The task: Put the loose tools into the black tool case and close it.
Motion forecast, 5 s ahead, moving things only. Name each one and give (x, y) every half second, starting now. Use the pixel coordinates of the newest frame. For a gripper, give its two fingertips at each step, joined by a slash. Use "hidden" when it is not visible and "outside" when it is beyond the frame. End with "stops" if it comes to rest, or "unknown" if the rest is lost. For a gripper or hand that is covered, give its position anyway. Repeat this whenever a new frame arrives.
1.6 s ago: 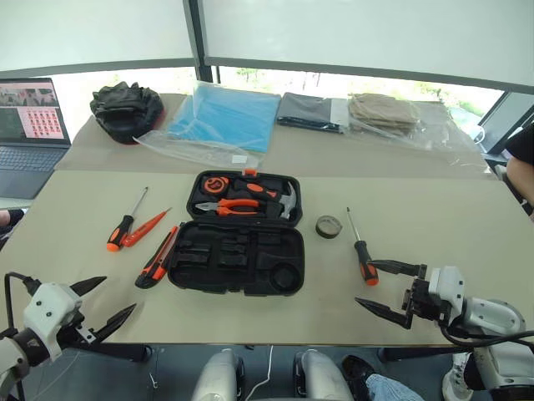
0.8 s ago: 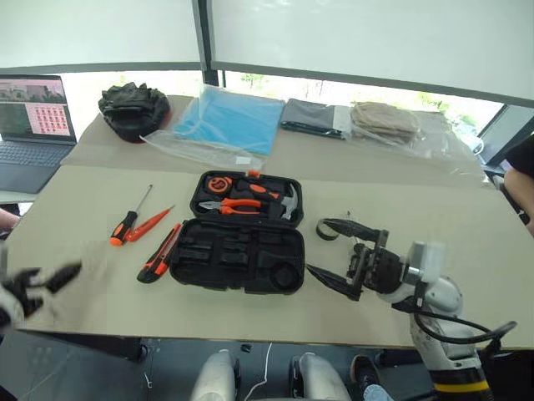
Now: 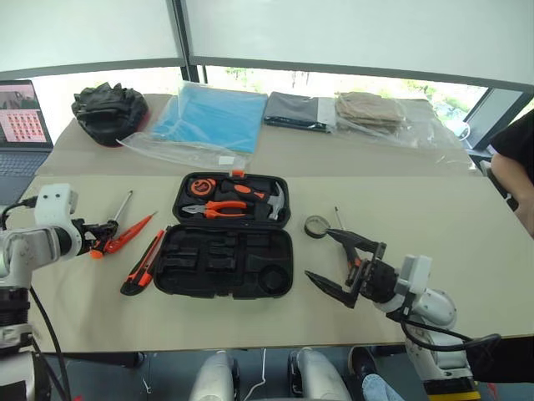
black and orange screwdriver: (109, 228) (158, 220) (209, 223) (218, 228) (227, 233) (224, 233) (225, 235) (223, 236) stops
orange voltage tester pen: (130, 234) (137, 232) (138, 231) hidden hidden hidden (143, 229) (136, 231) stops
orange and black utility knife: (144, 264) (150, 261) (151, 260) (153, 259) (154, 259) (153, 261) (154, 260) (149, 262) (152, 261) stops
black tool case: (227, 236) (232, 235) stops
left gripper: (112, 223)/(118, 226) (154, 219)/(155, 225) (200, 226)/(198, 232) (209, 228)/(207, 234) (219, 230)/(217, 236) (229, 224)/(227, 232) (227, 230)/(227, 234) (195, 232)/(202, 250) (149, 250)/(161, 287) (181, 248)/(191, 291) (185, 244)/(197, 284)
right gripper: (325, 231)/(305, 271) (338, 229)/(319, 268) (349, 226)/(330, 265) (346, 231)/(326, 269) (343, 236)/(322, 274) (335, 243)/(316, 281) (336, 239)/(316, 277) (373, 243)/(346, 273) (410, 275)/(376, 290) (380, 240)/(353, 250) (358, 235)/(346, 246)

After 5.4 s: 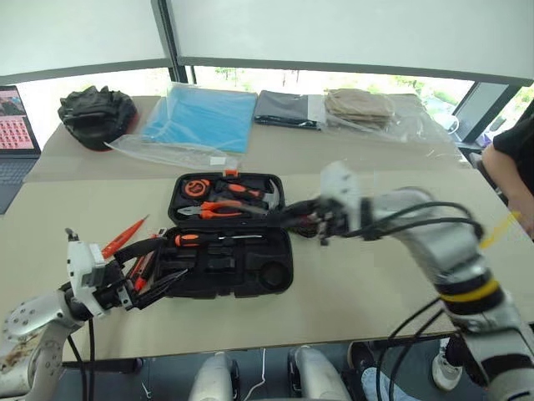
black and orange screwdriver: (274, 213) (251, 247) (252, 247) (250, 249) (248, 250) (249, 250) (251, 251) stops
orange voltage tester pen: (124, 238) (128, 236) (128, 236) (128, 236) (126, 236) (127, 236) (128, 236) (128, 236) (128, 236) (142, 229) (186, 231)
left gripper: (167, 239)/(188, 270) (152, 252)/(176, 282) (150, 255)/(174, 285) (144, 255)/(170, 284) (141, 253)/(167, 282) (102, 267)/(133, 289) (38, 291)/(78, 299) (62, 234)/(98, 243) (108, 233)/(136, 245) (138, 232)/(142, 237) (174, 228)/(177, 240)
right gripper: (271, 214)/(271, 221) (250, 241)/(250, 251) (254, 239)/(257, 252) (267, 230)/(268, 253) (245, 242)/(247, 250) (257, 231)/(253, 246) (285, 207)/(272, 241) (316, 209)/(300, 250) (308, 202)/(292, 245) (313, 206)/(295, 249) (319, 224)/(304, 268)

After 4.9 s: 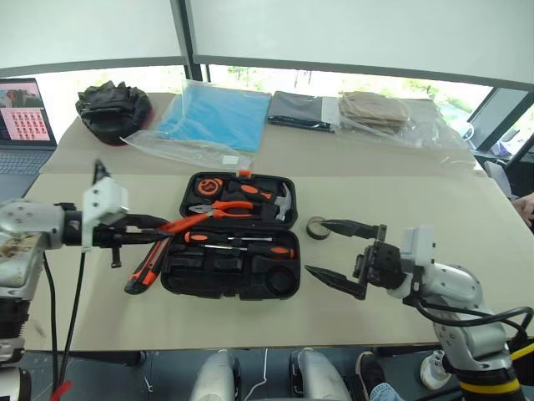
orange voltage tester pen: (181, 225) (204, 255) (205, 255) (206, 256) stops
orange and black utility knife: (149, 262) (149, 262) (150, 262) (151, 262) (153, 262) (152, 262) (152, 262) (154, 262) (155, 261) (151, 263) (143, 245)
left gripper: (169, 222)/(174, 235) (190, 249)/(189, 260) (192, 249)/(190, 261) (193, 250)/(191, 262) (205, 235)/(203, 248) (216, 247)/(213, 254) (214, 252)/(210, 257) (120, 286)/(140, 290) (38, 311)/(79, 315) (120, 274)/(148, 286) (131, 252)/(149, 262)
right gripper: (320, 223)/(305, 267) (319, 229)/(304, 275) (314, 230)/(300, 276) (310, 231)/(297, 277) (308, 234)/(296, 280) (307, 234)/(295, 278) (306, 234)/(294, 277) (307, 232)/(295, 276) (306, 226)/(295, 272) (299, 230)/(289, 277) (304, 232)/(293, 278)

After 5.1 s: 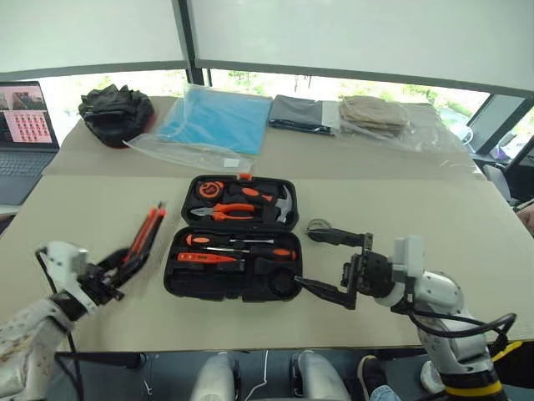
orange and black utility knife: (141, 241) (212, 272) (212, 281) (214, 284) (217, 286) (220, 287) stops
left gripper: (129, 249)/(146, 257) (194, 264)/(199, 288) (192, 272)/(194, 294) (198, 275)/(199, 293) (208, 277)/(208, 289) (218, 279)/(217, 285) (216, 273)/(216, 284) (206, 263)/(209, 282) (225, 285)/(224, 290) (201, 263)/(207, 279) (167, 236)/(181, 265)
right gripper: (305, 232)/(294, 278) (330, 245)/(318, 290) (325, 250)/(313, 295) (321, 248)/(309, 292) (318, 246)/(306, 288) (315, 244)/(303, 285) (323, 243)/(310, 283) (339, 244)/(323, 285) (333, 238)/(318, 283) (347, 245)/(330, 286) (368, 252)/(349, 289)

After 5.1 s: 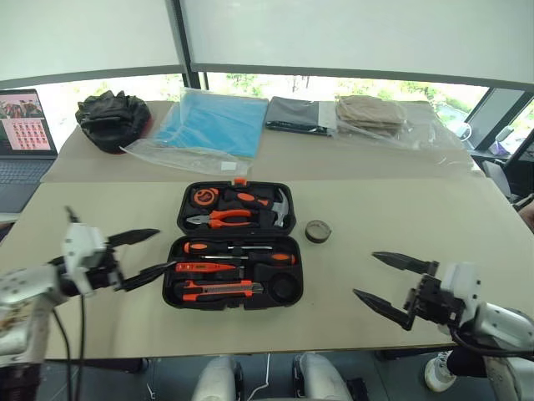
black and orange screwdriver: (220, 247) (220, 247) (219, 247) (219, 247) (219, 247) (219, 247) (219, 247) (219, 247) (226, 253) (225, 258) (225, 258)
black and orange screwdriver: (255, 258) (255, 258) (254, 258) (254, 258) (254, 258) (254, 258) (254, 258) (254, 258) (260, 265) stops
orange voltage tester pen: (207, 267) (206, 268) (205, 268) (204, 268) (204, 268) (204, 268) (204, 268) (204, 268) (211, 273) (211, 279) (211, 279)
orange and black utility knife: (218, 290) (217, 290) (217, 290) (216, 291) (216, 291) (216, 291) (216, 291) (216, 291) (223, 298) (224, 303) (224, 303)
roll of black tape: (318, 231) (316, 232) (313, 235) (310, 237) (285, 281) (285, 278) (284, 286) (282, 286) (290, 297) stops
black tool case: (234, 246) (234, 246) (233, 246) (232, 246) (232, 246) (232, 246) (232, 246) (232, 246) (239, 252) stops
left gripper: (160, 231)/(176, 262) (153, 233)/(169, 271) (169, 241)/(182, 280) (184, 249)/(194, 290) (187, 261)/(194, 304) (182, 257)/(191, 298) (159, 240)/(179, 269) (168, 230)/(169, 233) (185, 236)/(186, 240) (154, 251)/(170, 261) (186, 226)/(187, 234)
right gripper: (372, 254)/(353, 290) (359, 254)/(344, 281) (332, 251)/(325, 269) (305, 249)/(305, 257) (285, 294)/(284, 304) (285, 285)/(286, 300) (298, 261)/(308, 300) (300, 221)/(300, 224) (297, 239)/(297, 244) (323, 231)/(316, 245) (295, 219)/(295, 225)

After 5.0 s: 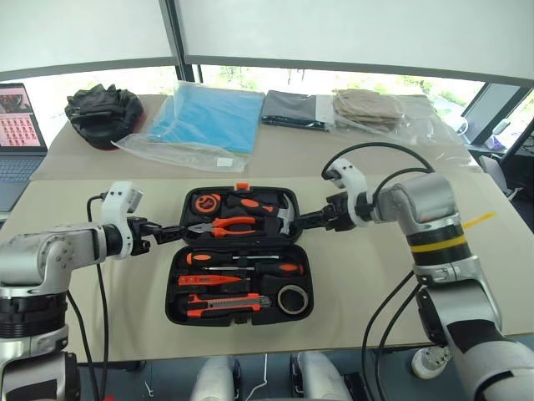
black and orange screwdriver: (260, 268) (260, 268) (264, 258) hidden hidden hidden hidden hidden hidden hidden hidden
orange and black utility knife: (224, 303) (224, 303) (231, 294) (237, 301) hidden hidden hidden hidden hidden hidden hidden
roll of black tape: (292, 298) (292, 298) (298, 287) (305, 290) hidden hidden hidden hidden hidden hidden hidden
black tool case: (240, 256) (240, 256) (244, 239) (249, 258) (253, 280) (255, 284) (246, 277) (237, 268) (231, 264) stops
left gripper: (186, 226)/(187, 234) (193, 228)/(194, 235) (182, 218)/(183, 224) (173, 246)/(175, 257) (176, 260)/(177, 269) (184, 242)/(184, 246) (191, 242)/(190, 247) (190, 229)/(190, 232) (224, 237)/(224, 240) (231, 245)/(231, 249) (228, 245)/(228, 248)
right gripper: (295, 219)/(295, 225) (290, 222)/(290, 228) (300, 205)/(300, 211) (316, 223)/(319, 235) (327, 274)/(330, 285) (332, 328)/(332, 332) (317, 300)/(317, 303) (314, 275)/(314, 278) (299, 285)/(299, 288) (287, 283)/(287, 287) (295, 284)/(295, 287)

